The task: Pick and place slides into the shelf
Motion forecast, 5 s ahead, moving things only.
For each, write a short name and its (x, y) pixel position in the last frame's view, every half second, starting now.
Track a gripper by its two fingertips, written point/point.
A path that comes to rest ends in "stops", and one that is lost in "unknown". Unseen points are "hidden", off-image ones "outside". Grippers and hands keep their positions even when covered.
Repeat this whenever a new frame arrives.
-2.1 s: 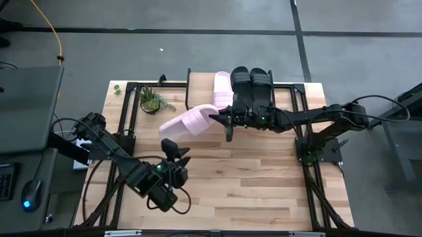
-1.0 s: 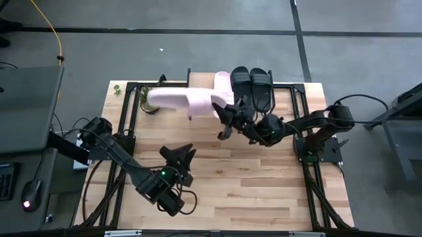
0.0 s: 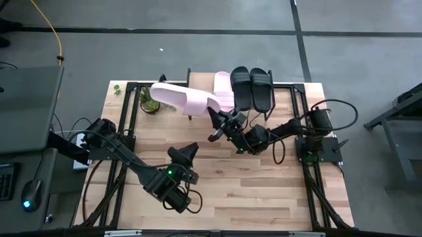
pink slide sandal: (185, 99) (184, 102) (182, 104) (182, 105) (183, 106) (182, 109) (181, 113) (181, 114) (178, 118) (177, 120) (174, 128)
robot's left gripper: (197, 143)/(198, 145) (200, 134)/(200, 137) (198, 132)/(197, 136) (193, 130)/(191, 133) (191, 133)/(187, 134) (193, 129)/(189, 130) (194, 123)/(189, 124) (194, 121)/(189, 122) (196, 120)/(191, 121) (194, 121)/(193, 121) (193, 133)/(192, 134)
robot's right gripper: (210, 106)/(210, 106) (209, 109)/(209, 109) (207, 111)/(207, 111) (206, 110)/(206, 109) (205, 114)/(205, 114) (204, 116)/(204, 116) (204, 118)/(204, 118) (204, 121)/(204, 121) (200, 126)/(200, 126) (200, 125)/(200, 124) (195, 134)/(195, 131)

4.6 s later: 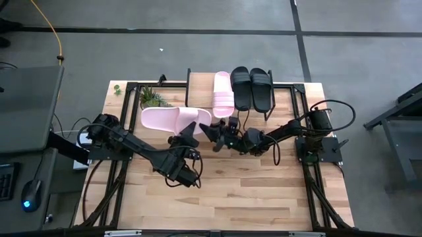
pink slide sandal: (177, 120) (174, 130) (171, 140) (171, 148) (174, 153) (177, 157) (177, 158) (177, 159) (174, 154) (170, 135) (172, 108)
robot's left gripper: (194, 122)/(193, 122) (192, 136)/(191, 137) (188, 147)/(187, 147) (188, 158)/(187, 158) (191, 162)/(190, 163) (194, 166)/(193, 167) (194, 169)/(193, 169) (194, 169)/(193, 169) (194, 166)/(192, 166) (189, 158)/(190, 161) (181, 146)/(184, 153)
robot's right gripper: (200, 126)/(200, 125) (195, 137)/(194, 133) (197, 147)/(195, 142) (200, 152)/(198, 147) (201, 156)/(199, 152) (203, 163)/(201, 160) (201, 163)/(200, 160) (200, 160)/(200, 160) (198, 156)/(198, 156) (194, 142)/(194, 142) (192, 114)/(192, 114)

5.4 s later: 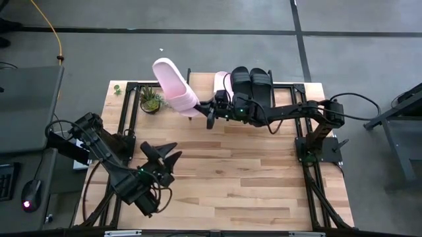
pink slide sandal: (176, 88) (183, 79) (194, 77) (199, 82) (200, 83) (197, 82) (191, 88) (193, 86) (196, 81) (195, 77) (193, 75)
robot's left gripper: (177, 143)/(182, 150) (176, 142)/(180, 150) (176, 142)/(180, 150) (177, 143)/(180, 151) (177, 143)/(179, 151) (176, 144)/(179, 152) (176, 144)/(179, 152) (177, 144)/(179, 152) (173, 136)/(175, 144) (165, 127)/(169, 136) (164, 125)/(168, 134)
robot's right gripper: (194, 105)/(194, 105) (195, 100)/(195, 100) (203, 96)/(203, 96) (207, 101)/(207, 101) (207, 103)/(208, 103) (204, 101)/(206, 101) (203, 99)/(205, 99) (204, 99)/(204, 99) (208, 95)/(208, 95) (215, 94)/(215, 94) (202, 93)/(202, 93)

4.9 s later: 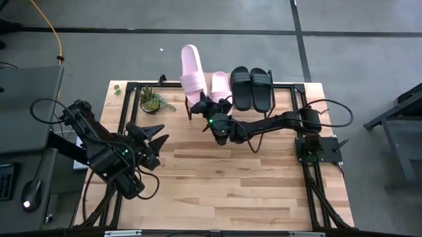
pink slide sandal: (193, 75) (195, 77) (196, 79) (197, 82) (196, 83) (196, 83) (196, 86) (196, 89) (198, 92) stops
robot's right gripper: (203, 93)/(203, 93) (203, 97)/(203, 97) (203, 99)/(204, 99) (204, 98)/(204, 98) (203, 99)/(203, 99) (202, 99)/(203, 100) (201, 99)/(204, 101) (199, 100)/(204, 102) (199, 103)/(205, 105) (193, 102)/(199, 104) (196, 107)/(203, 108)

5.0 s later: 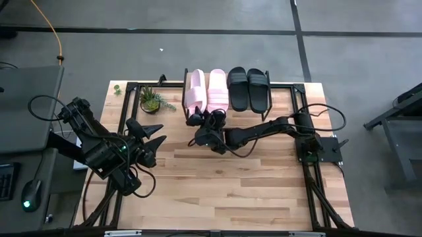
robot's left gripper: (163, 125)/(166, 135) (164, 127)/(166, 136) (163, 127)/(166, 136) (162, 124)/(165, 134) (155, 118)/(159, 130) (156, 120)/(160, 132) (156, 120)/(160, 132) (156, 120)/(160, 133) (156, 119)/(160, 131) (142, 103)/(146, 116) (135, 95)/(139, 108)
robot's right gripper: (196, 107)/(203, 108) (198, 107)/(204, 108) (203, 113)/(210, 113) (200, 100)/(208, 98) (202, 107)/(207, 101) (208, 107)/(212, 100) (206, 108)/(209, 101) (202, 108)/(206, 102) (204, 110)/(207, 103) (206, 109)/(208, 101) (227, 105)/(228, 95)

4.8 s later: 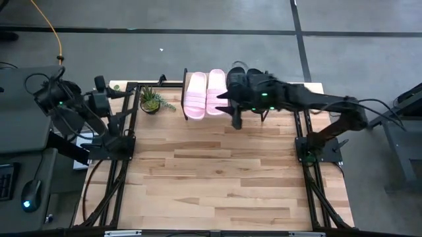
robot's left gripper: (136, 96)/(140, 109) (138, 97)/(141, 111) (136, 96)/(139, 110) (159, 109)/(161, 122) (159, 93)/(162, 106) (149, 93)/(151, 105) (152, 96)/(155, 108) (151, 97)/(153, 109) (151, 98)/(154, 110) (152, 101)/(154, 113) (155, 106)/(155, 118)
robot's right gripper: (215, 107)/(216, 98) (248, 102)/(249, 92) (259, 100)/(261, 90) (255, 101)/(257, 91) (259, 100)/(260, 91) (279, 106)/(280, 96) (303, 109)/(303, 98) (306, 118)/(305, 107) (301, 113)/(301, 104) (290, 116)/(290, 107) (282, 119)/(282, 111)

